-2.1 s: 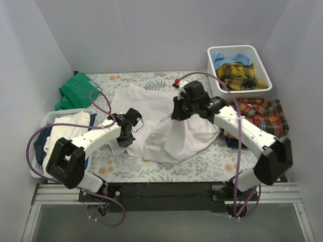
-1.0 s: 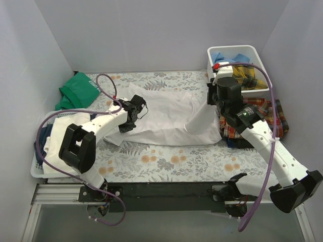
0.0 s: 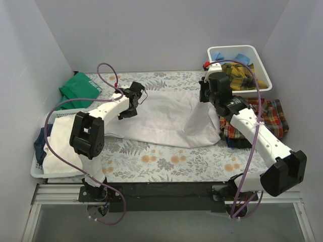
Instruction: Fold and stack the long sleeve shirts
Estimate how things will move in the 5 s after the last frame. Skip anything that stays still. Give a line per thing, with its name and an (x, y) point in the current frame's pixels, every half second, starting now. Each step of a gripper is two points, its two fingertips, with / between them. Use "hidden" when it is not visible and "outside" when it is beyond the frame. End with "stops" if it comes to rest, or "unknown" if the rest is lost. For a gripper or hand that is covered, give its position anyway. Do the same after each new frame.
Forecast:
robot's left gripper: (121, 119)/(128, 117) (114, 136)/(125, 132) (120, 133)/(120, 133) (113, 125)/(116, 124) (106, 114)/(113, 111) (103, 109)/(110, 105) (105, 110)/(113, 106) (107, 113)/(114, 110) (109, 118)/(116, 114) (115, 126)/(122, 123) (118, 135)/(125, 132)
robot's right gripper: (201, 91)/(201, 91) (197, 92)/(197, 92) (197, 92)/(197, 92) (198, 92)/(198, 92) (196, 93)/(196, 93) (172, 96)/(172, 96) (176, 98)/(176, 98) (189, 66)/(189, 66) (195, 93)/(195, 93) (193, 106)/(207, 105) (190, 133)/(203, 131)

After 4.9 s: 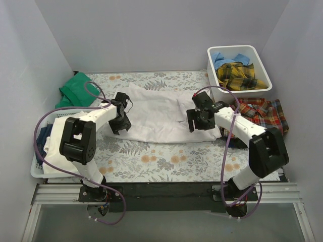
white long sleeve shirt: (161, 116) (160, 118) (160, 121) (162, 124) (163, 125) (163, 125) (163, 124) stops
robot's left gripper: (119, 134)/(126, 130) (114, 139)/(120, 134) (113, 146)/(118, 141) (120, 120)/(127, 116) (163, 123)/(173, 121) (179, 125)/(188, 121) (181, 131)/(191, 128) (180, 129)/(188, 128) (175, 127)/(184, 126) (174, 123)/(183, 123) (177, 124)/(181, 124)
robot's right gripper: (191, 131)/(204, 129) (189, 140)/(200, 139) (197, 148)/(208, 148) (193, 111)/(206, 111) (205, 111)/(217, 112) (212, 110)/(224, 113) stops

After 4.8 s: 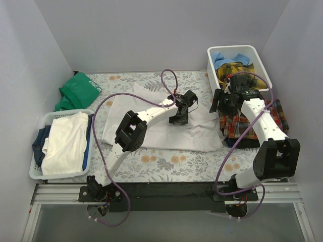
robot's left gripper: (174, 124)/(182, 124) (178, 122)/(179, 122) (175, 116)/(176, 116) (137, 102)/(139, 101) (126, 112)/(127, 112) (122, 127)/(123, 126) (122, 125)/(123, 124) (120, 121)/(121, 120) (120, 126)/(121, 126) (119, 135)/(121, 135) (121, 125)/(122, 125)
robot's right gripper: (211, 111)/(222, 114) (211, 111)/(222, 114) (211, 111)/(222, 114) (209, 112)/(220, 115) (197, 117)/(207, 118) (195, 124)/(205, 124) (198, 126)/(209, 126) (204, 138)/(208, 138) (208, 138)/(208, 138) stops

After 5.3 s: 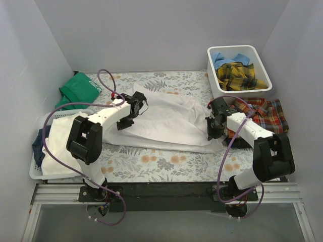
white long sleeve shirt: (161, 122) (161, 122) (161, 122) (159, 125) (155, 131) (155, 134) (154, 134) (154, 134) (156, 133) (160, 131) (162, 130)
robot's left gripper: (118, 129)/(121, 128) (114, 126)/(123, 123) (134, 132)/(144, 129) (130, 143)/(140, 138) (122, 156)/(132, 151) (121, 126)/(134, 122) (109, 120)/(121, 115) (108, 118)/(119, 113) (105, 119)/(116, 113) (106, 117)/(117, 111) (107, 108)/(118, 103)
robot's right gripper: (209, 139)/(209, 139) (206, 130)/(215, 130) (190, 130)/(198, 129) (190, 145)/(197, 144) (182, 152)/(189, 151) (178, 134)/(185, 132) (175, 104)/(187, 102) (169, 101)/(180, 98) (173, 106)/(173, 106) (190, 101)/(190, 101) (195, 100)/(195, 100)

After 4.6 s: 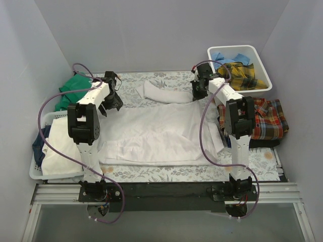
robot's left gripper: (106, 116)/(117, 110) (108, 107)/(118, 101) (110, 108)/(117, 104) (112, 106)/(113, 106) (108, 108)/(116, 105) (109, 101)/(117, 96) (111, 110)/(118, 106) (110, 106)/(118, 102) (113, 106)/(114, 105) (113, 107)/(113, 107) (111, 109)/(112, 108)

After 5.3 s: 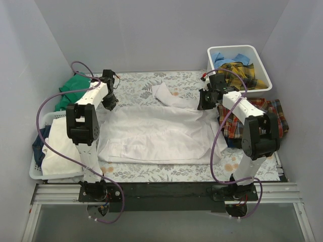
white long sleeve shirt: (161, 132) (161, 134) (161, 133) (161, 135) (162, 137) stops
robot's left gripper: (110, 110)/(111, 110) (109, 112)/(110, 112) (109, 104)/(110, 104) (107, 123)/(108, 123) (106, 132)/(110, 130) (105, 129)/(112, 125) (105, 128)/(114, 124) (107, 123)/(115, 119) (105, 124)/(114, 120) (101, 119)/(109, 114) (117, 126)/(124, 122)
robot's right gripper: (199, 109)/(199, 109) (200, 113)/(200, 113) (199, 112)/(199, 112) (200, 115)/(200, 115) (194, 117)/(194, 117) (195, 132)/(197, 132) (198, 139)/(207, 138) (205, 122)/(213, 123) (205, 124)/(207, 124) (207, 123)/(207, 123) (211, 114)/(211, 114)

